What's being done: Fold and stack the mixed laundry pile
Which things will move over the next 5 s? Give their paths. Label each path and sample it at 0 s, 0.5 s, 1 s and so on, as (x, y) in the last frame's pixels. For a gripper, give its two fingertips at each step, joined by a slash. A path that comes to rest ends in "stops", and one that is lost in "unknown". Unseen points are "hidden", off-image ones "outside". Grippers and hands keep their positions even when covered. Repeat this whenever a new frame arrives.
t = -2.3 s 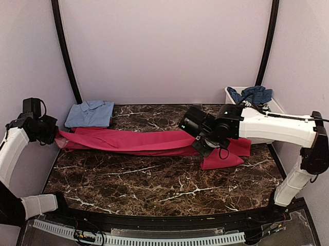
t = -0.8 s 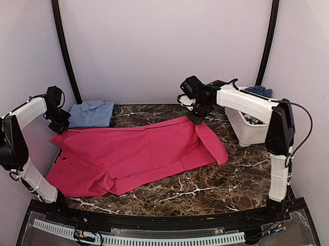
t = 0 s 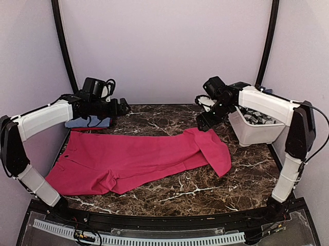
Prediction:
pink trousers: (131, 158) (131, 158) (130, 156) (125, 153) (124, 152) (124, 152) (127, 155) (130, 160) (133, 164) stops
robot's left gripper: (113, 113)/(130, 109) (129, 134)/(144, 136) (120, 136)/(133, 138) (126, 128)/(140, 133) (177, 146)/(184, 156) (182, 147)/(187, 154) (184, 160)/(184, 161) (183, 142)/(183, 143) (176, 151)/(176, 151) stops
robot's right gripper: (199, 129)/(213, 121) (205, 145)/(220, 138) (207, 161)/(222, 153) (213, 139)/(218, 136) (211, 140)/(222, 138) (213, 140)/(224, 139) (214, 141)/(226, 139) (204, 147)/(217, 141) (204, 169)/(220, 163) (195, 182)/(211, 173) (201, 183)/(209, 179)

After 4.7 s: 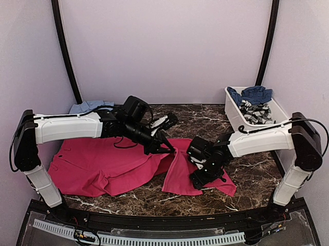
pink trousers: (133, 165) (133, 165) (138, 166) (143, 167) (138, 166) (136, 163) (136, 163) (137, 163) (138, 161) (143, 159) (145, 160)
robot's left gripper: (173, 151)/(173, 151) (173, 151)/(173, 151) (174, 152)/(174, 153) (196, 168)/(196, 168) (196, 147)/(196, 147) (172, 127)/(178, 128) (146, 126)/(155, 126) (141, 128)/(150, 128) (137, 134)/(146, 135) (145, 153)/(153, 159) (128, 163)/(139, 173)
robot's right gripper: (195, 187)/(210, 178) (209, 178)/(210, 177) (226, 154)/(227, 154) (231, 139)/(246, 135) (225, 133)/(240, 132) (204, 166)/(220, 160) (184, 166)/(198, 154) (181, 168)/(190, 160) (204, 136)/(205, 135) (233, 115)/(233, 115) (246, 121)/(247, 121)

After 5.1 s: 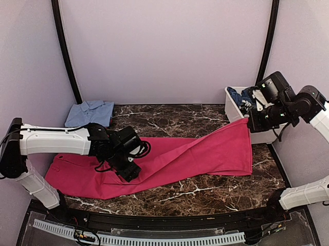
pink trousers: (145, 160) (149, 163) (153, 165) (154, 166) (155, 168) (156, 170) (156, 174) (152, 174) (152, 174) (152, 174) (150, 170)
robot's left gripper: (125, 166)/(137, 176) (123, 173)/(131, 183) (125, 177)/(132, 190) (128, 176)/(133, 192) (129, 189)/(130, 194) (122, 176)/(122, 176) (122, 166)/(122, 166) (117, 129)/(129, 138) (100, 136)/(113, 135) (89, 151)/(100, 145) (75, 151)/(85, 143)
robot's right gripper: (248, 125)/(248, 125) (251, 131)/(252, 131) (258, 137)/(258, 137) (258, 141)/(258, 141) (259, 143)/(260, 143) (266, 151)/(267, 151) (262, 161)/(263, 161) (234, 155)/(257, 149) (207, 145)/(225, 142) (196, 151)/(211, 147) (184, 138)/(197, 134)

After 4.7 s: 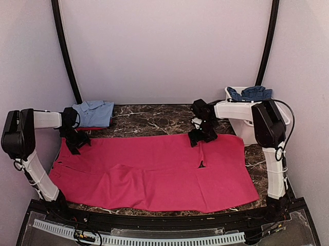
pink trousers: (152, 173) (147, 168) (147, 167) (146, 166) (146, 164) (147, 162) (147, 161) (149, 156) (151, 152) stops
robot's left gripper: (80, 153)/(90, 145) (71, 152)/(81, 144) (77, 138)/(93, 129) (84, 147)/(100, 139) (82, 150)/(96, 141) (100, 124)/(117, 120) (113, 154)/(130, 154) (116, 162)/(132, 159) (103, 144)/(119, 136) (78, 158)/(92, 142) (67, 159)/(79, 141)
robot's right gripper: (192, 146)/(206, 142) (179, 132)/(193, 126) (194, 126)/(209, 121) (191, 136)/(204, 132) (192, 125)/(205, 121) (195, 115)/(209, 111) (199, 170)/(211, 166) (197, 167)/(208, 166) (208, 153)/(220, 152) (149, 156)/(158, 144) (107, 189)/(109, 175)

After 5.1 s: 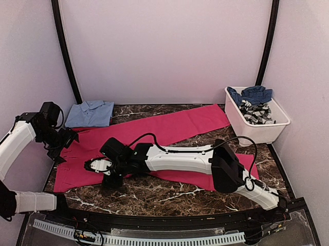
robot's left gripper: (66, 160)/(78, 142) (65, 163)/(77, 145) (65, 171)/(77, 152) (71, 179)/(82, 161) (76, 173)/(85, 161) (92, 165)/(101, 158) (85, 173)/(94, 166) (80, 157)/(92, 150) (137, 169)/(144, 178) (150, 192)/(151, 195) (152, 182)/(152, 182)
robot's right gripper: (103, 188)/(105, 173) (103, 183)/(104, 177) (105, 163)/(105, 163) (107, 153)/(107, 153) (115, 159)/(127, 152) (171, 165)/(185, 161) (200, 169)/(216, 172) (214, 158)/(227, 164) (213, 151)/(225, 155) (212, 160)/(220, 162) (210, 168)/(214, 169)

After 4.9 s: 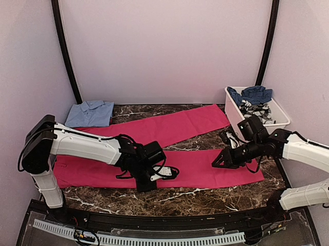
pink trousers: (151, 154) (151, 153) (151, 154) (148, 159) (148, 159) (149, 158) (149, 158) (149, 158) (148, 159) (144, 162) (143, 163)
robot's left gripper: (152, 188)/(152, 188) (153, 176)/(153, 176) (157, 184)/(157, 186) (155, 181)/(159, 189) (119, 155)/(130, 151) (102, 157)/(111, 149) (91, 160)/(102, 153) (131, 125)/(141, 121) (138, 145)/(149, 142) (127, 152)/(138, 150) (151, 127)/(162, 127)
robot's right gripper: (212, 165)/(216, 165) (194, 180)/(199, 178) (184, 174)/(190, 171) (203, 164)/(212, 163) (209, 168)/(217, 168) (209, 166)/(217, 167) (213, 172)/(221, 175) (214, 149)/(223, 151) (208, 151)/(217, 152) (199, 171)/(207, 172) (212, 157)/(220, 158)

